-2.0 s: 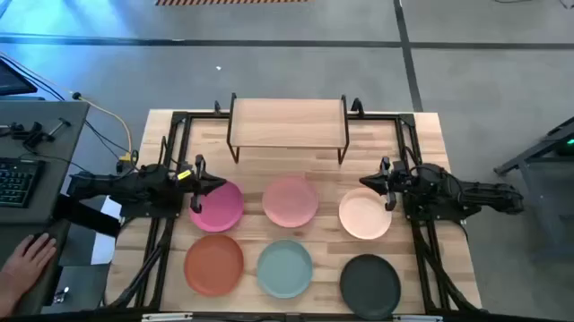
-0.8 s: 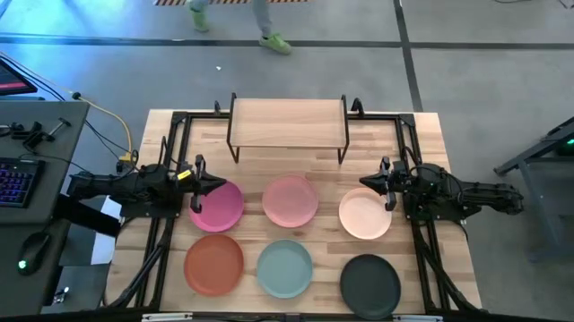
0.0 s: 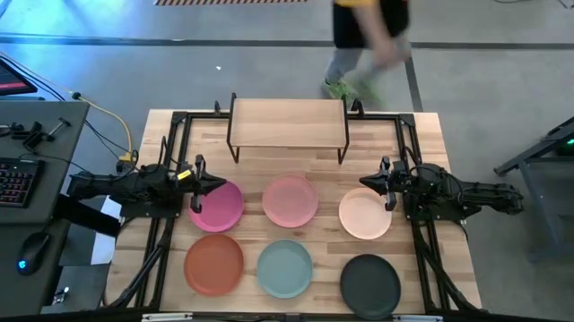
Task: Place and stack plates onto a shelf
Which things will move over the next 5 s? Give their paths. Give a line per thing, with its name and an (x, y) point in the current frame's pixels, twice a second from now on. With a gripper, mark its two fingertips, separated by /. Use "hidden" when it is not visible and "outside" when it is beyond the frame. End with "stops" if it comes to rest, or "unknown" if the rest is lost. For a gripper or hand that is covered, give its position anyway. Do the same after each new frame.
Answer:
robot's left gripper: (227, 182)/(227, 182) (227, 182)/(227, 182) (227, 182)/(227, 182) (227, 182)/(227, 182) (227, 182)/(227, 182) (227, 182)/(227, 182) (227, 182)/(227, 182) (206, 152)/(206, 152) (225, 162)/(224, 164) (223, 218)/(227, 221) (210, 222)/(217, 222)

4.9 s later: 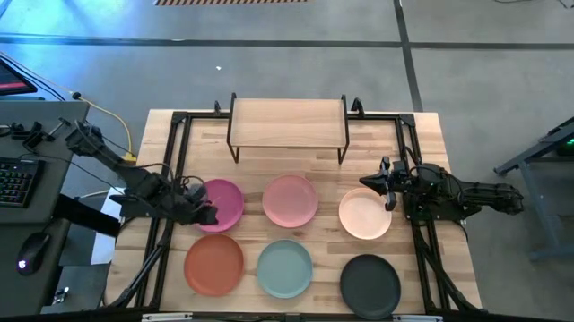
robot's left gripper: (210, 221)/(218, 222) (192, 231)/(200, 233) (190, 229)/(200, 228) (195, 229)/(205, 228) (199, 228)/(208, 227) (200, 230)/(208, 232) (201, 224)/(205, 231) (204, 220)/(205, 230) (203, 220)/(202, 230) (203, 219)/(203, 225) (205, 223)/(205, 223)

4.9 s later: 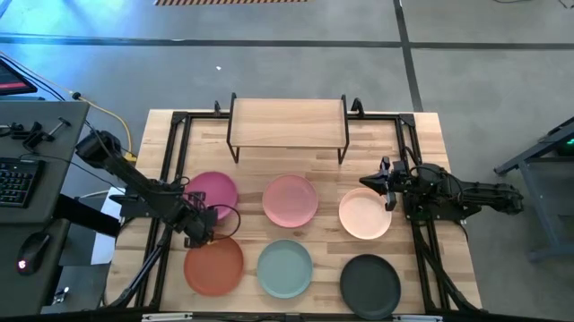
magenta plate: (211, 197) (222, 207) (256, 169) (272, 134) (263, 117) stops
robot's left gripper: (204, 222)/(204, 222) (216, 229)/(216, 229) (252, 200)/(252, 200) (268, 155)/(268, 155) (264, 138)/(264, 138) (265, 139)/(265, 140) (264, 138)/(265, 143) (287, 129)/(291, 135) (272, 149)/(274, 154) (253, 151)/(254, 156) (230, 145)/(230, 150)
robot's right gripper: (359, 181)/(359, 181) (359, 181)/(359, 181) (359, 181)/(359, 181) (359, 181)/(359, 181) (359, 181)/(359, 181) (359, 181)/(359, 181) (359, 181)/(359, 181) (359, 181)/(359, 181) (362, 175)/(362, 175) (394, 148)/(394, 148) (366, 151)/(367, 150)

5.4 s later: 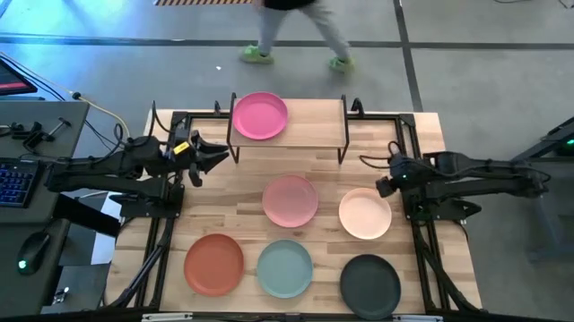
cream plate: (365, 214) (365, 214) (365, 214) (364, 214) (362, 215) (359, 216) (355, 217) (328, 170) (321, 129) (317, 119) (315, 118)
robot's right gripper: (377, 188)/(385, 186) (371, 204)/(379, 200) (381, 221)/(392, 221) (383, 221)/(394, 223) (379, 226)/(385, 227) (382, 223)/(383, 223) (380, 214)/(380, 214) (355, 168)/(355, 168) (347, 127)/(347, 127) (339, 118)/(339, 118) (338, 115)/(340, 115)

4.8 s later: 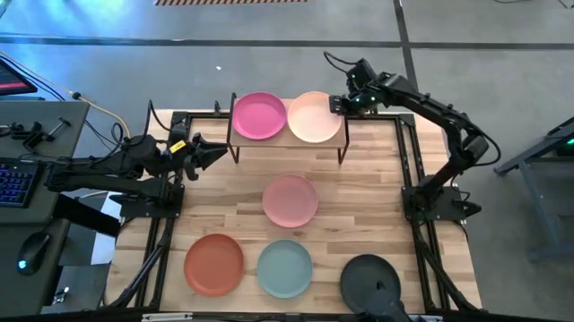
teal plate: (284, 268) (284, 268) (284, 268) (284, 268) (284, 268) (284, 268) (284, 268) (283, 267) (282, 266) (277, 261) (276, 259)
robot's left gripper: (228, 146)/(228, 149) (228, 146)/(228, 149) (229, 147)/(228, 151) (228, 145)/(228, 149) (228, 145)/(228, 149) (237, 159)/(237, 163) (250, 227)/(253, 231) (261, 247)/(266, 251) (264, 245)/(269, 249) (265, 244)/(270, 248) (257, 233)/(262, 237)
robot's right gripper: (338, 114)/(338, 114) (335, 111)/(341, 111) (361, 134)/(369, 131) (356, 150)/(355, 147) (352, 151)/(352, 146) (353, 148)/(353, 142) (353, 147)/(353, 142) (353, 154)/(352, 148) (352, 155)/(351, 150) (350, 157)/(350, 152) (349, 159)/(349, 153)

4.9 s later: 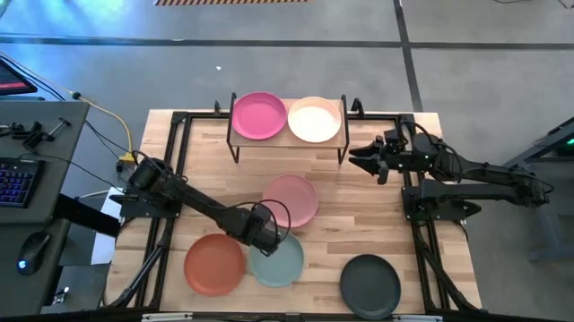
teal plate: (276, 259) (276, 259) (277, 259) (277, 246) (273, 213) (270, 179) (263, 131) (260, 113) (260, 117) stops
robot's left gripper: (254, 232)/(260, 236) (258, 233)/(264, 237) (259, 237)/(264, 241) (262, 237)/(262, 238) (261, 223)/(261, 223) (250, 175)/(250, 175) (238, 102)/(238, 102) (239, 104)/(240, 104) (238, 101)/(240, 102) (235, 89)/(241, 90) (244, 85)/(248, 89)

